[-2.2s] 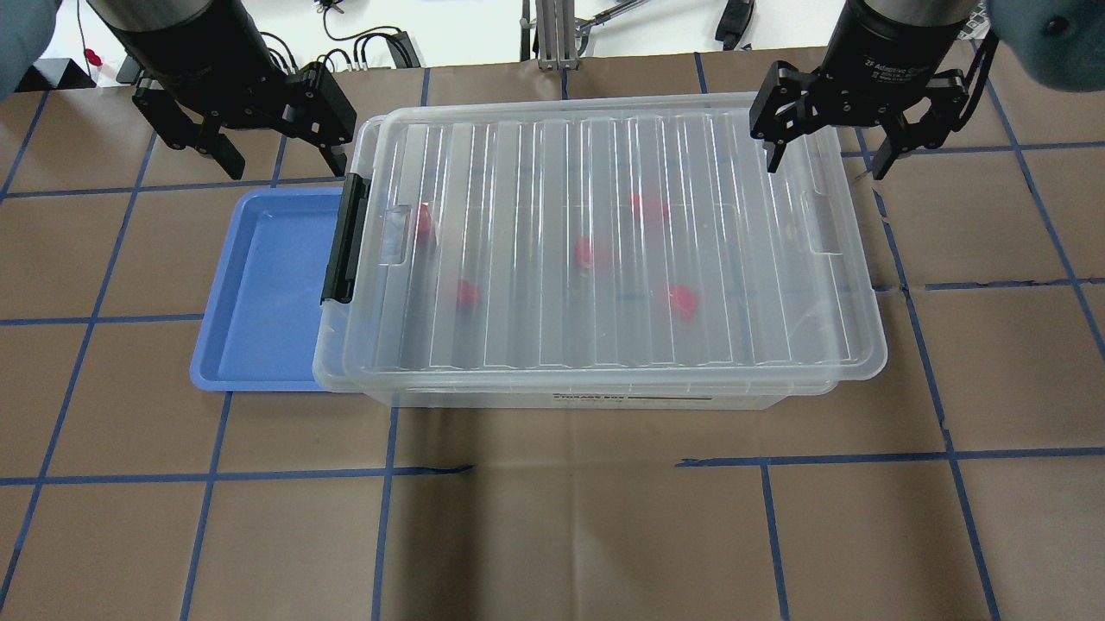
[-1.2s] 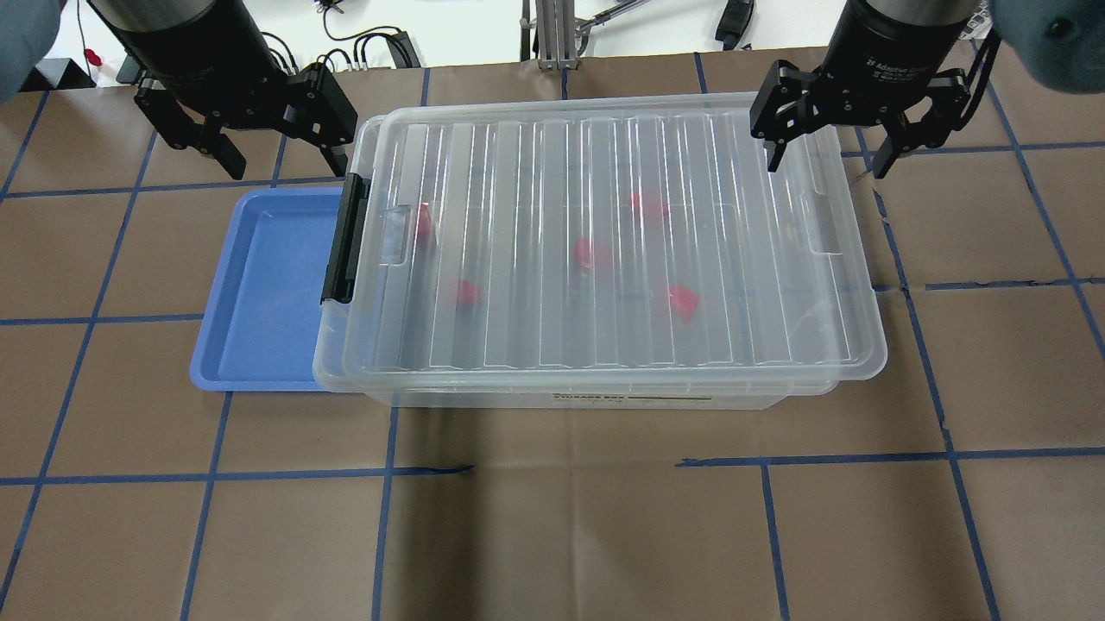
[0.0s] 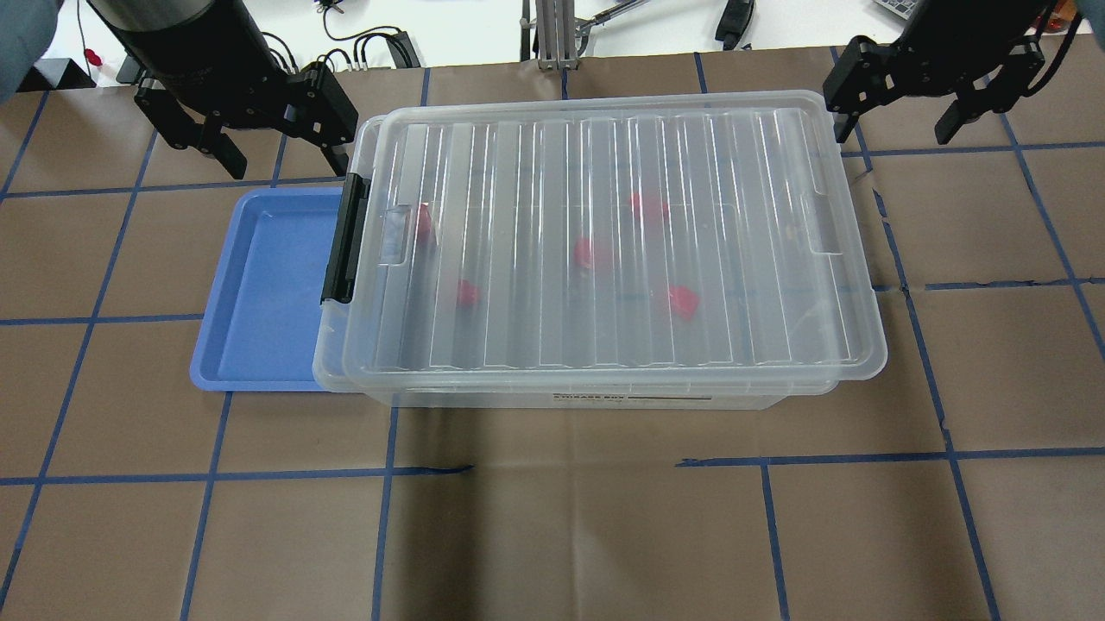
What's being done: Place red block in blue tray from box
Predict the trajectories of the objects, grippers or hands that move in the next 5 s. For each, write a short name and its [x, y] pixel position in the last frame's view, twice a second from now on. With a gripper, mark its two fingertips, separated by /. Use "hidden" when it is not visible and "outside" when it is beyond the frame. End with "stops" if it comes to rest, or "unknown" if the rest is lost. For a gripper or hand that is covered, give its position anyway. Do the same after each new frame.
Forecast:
clear plastic box lid: [608, 233] [608, 233] [608, 233] [608, 233] [617, 233] [641, 233] [667, 233] [698, 234] [729, 235] [754, 235] [766, 235]
robot's left gripper: [247, 172]/[340, 168] [247, 172]/[340, 168] [247, 172]/[340, 168] [247, 172]/[340, 168] [247, 172]/[340, 168] [247, 172]/[340, 168] [247, 172]/[340, 168] [247, 172]/[340, 168] [247, 172]/[340, 168] [260, 171]/[345, 184] [275, 161]/[328, 207]
robot's right gripper: [840, 136]/[934, 138] [856, 146]/[944, 149] [834, 196]/[911, 198] [832, 227]/[907, 228] [841, 231]/[916, 231] [874, 232]/[949, 229] [893, 231]/[968, 225] [923, 233]/[999, 225] [958, 237]/[1034, 225] [987, 241]/[1063, 229] [999, 236]/[1076, 223]

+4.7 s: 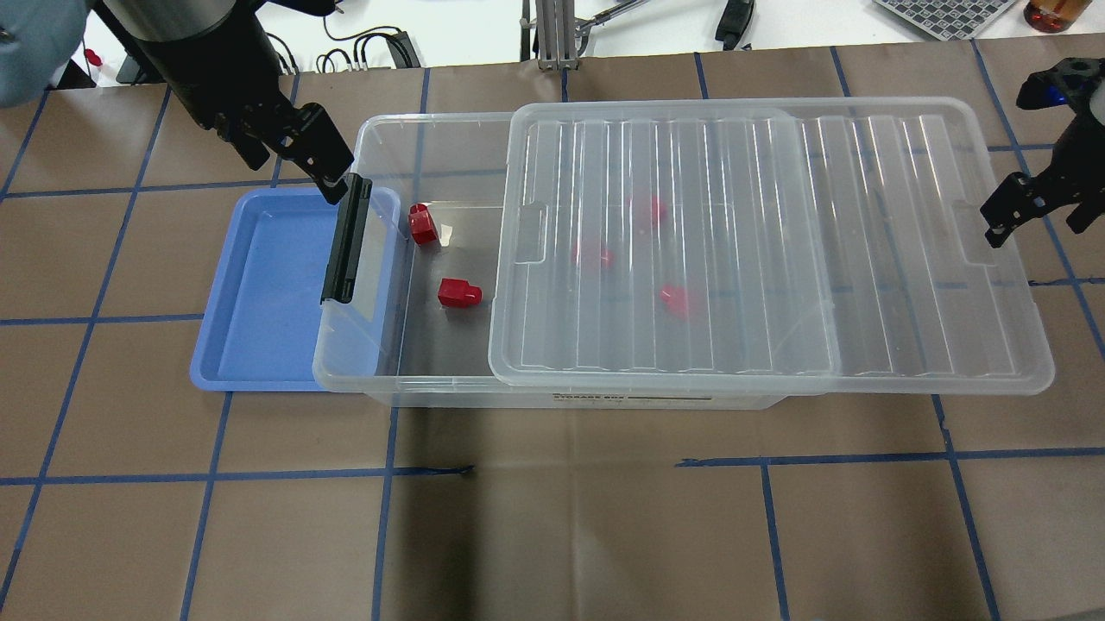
red block: [459, 293] [459, 293] [459, 293] [459, 293] [459, 293] [459, 293] [460, 292] [458, 277] [432, 235] [368, 187] [293, 152]
robot's left gripper: [265, 165]/[336, 196] [290, 163]/[325, 218] [335, 168]/[344, 232] [399, 196]/[399, 262] [433, 233]/[432, 289] [447, 254]/[445, 305] [454, 266]/[452, 312] [455, 275]/[454, 294] [431, 229]/[431, 251] [390, 170]/[390, 195] [280, 145]/[278, 170]
robot's right gripper: [995, 240]/[1071, 227] [1007, 225]/[1085, 211] [1031, 148]/outside [901, 114]/[998, 104] [783, 136]/[880, 139] [775, 146]/[872, 151] stops

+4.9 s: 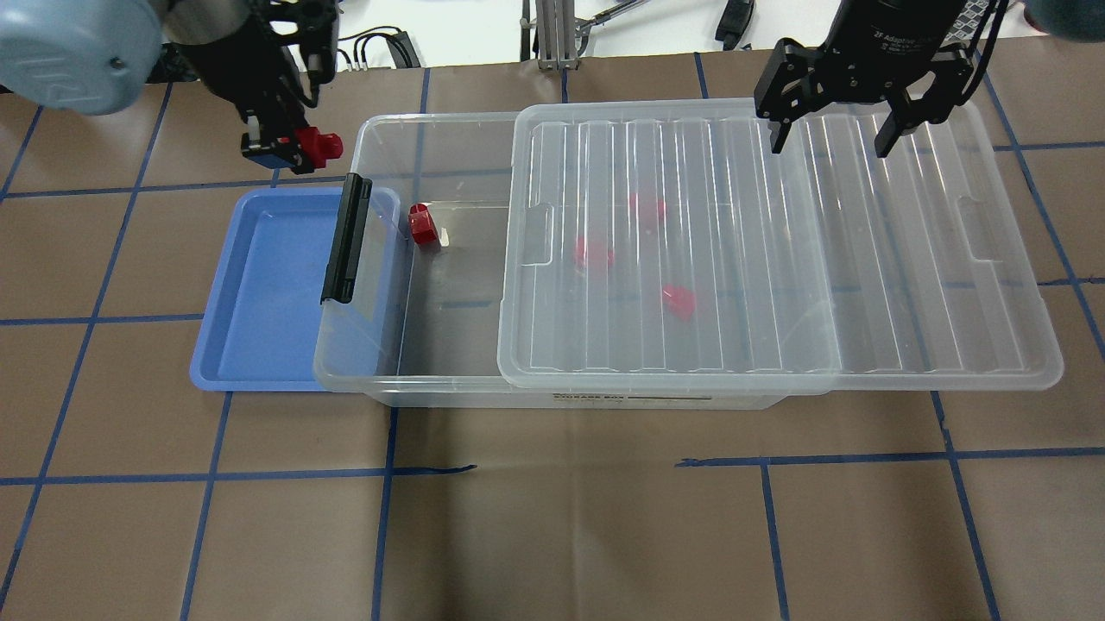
clear plastic box lid: [775, 235] [775, 235] [775, 235] [775, 235] [775, 235] [775, 235] [775, 235] [768, 234] [741, 233] [705, 233] [673, 233]
red block: [314, 147] [240, 182] [268, 229] [296, 275] [304, 295] stops
robot's left gripper: [304, 146]/[302, 171] [225, 189]/[220, 212] [260, 247]/[256, 269] [298, 285]/[296, 304] [302, 287]/[299, 308] [291, 260]/[285, 310] [253, 217]/[247, 274] [213, 179]/[205, 248] [248, 181]/[259, 249] [290, 204]/[340, 256] [298, 224]/[380, 244]
robot's right gripper: [778, 147]/[874, 151] [816, 137]/[914, 140] [966, 126]/[1065, 127] [1072, 141]/outside [1071, 199]/outside [1055, 248]/outside [1044, 257]/outside [1024, 262]/[1103, 266] [995, 259]/[1073, 261] [964, 253]/[1042, 253] [934, 251]/[1010, 252]

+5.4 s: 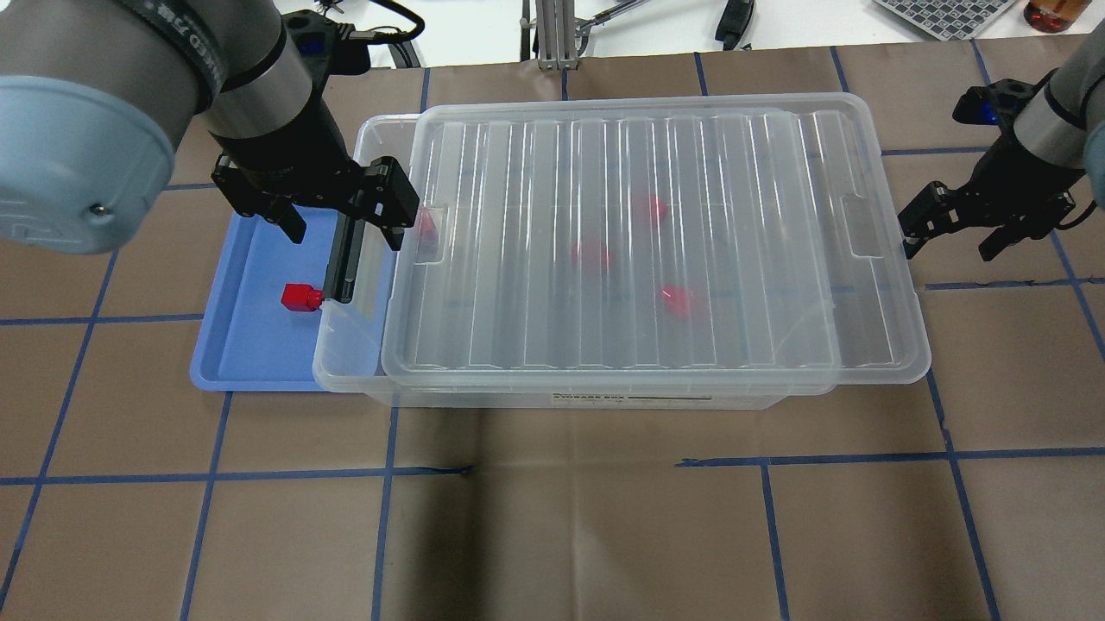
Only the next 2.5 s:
clear plastic box lid: [649, 233] [632, 233] [621, 233] [609, 233] stops
robot's right gripper: [908, 252]/[982, 255] [890, 251]/[963, 253] [865, 251]/[937, 251] [862, 242]/[936, 241] [900, 202]/[980, 196] [890, 158]/[983, 159]

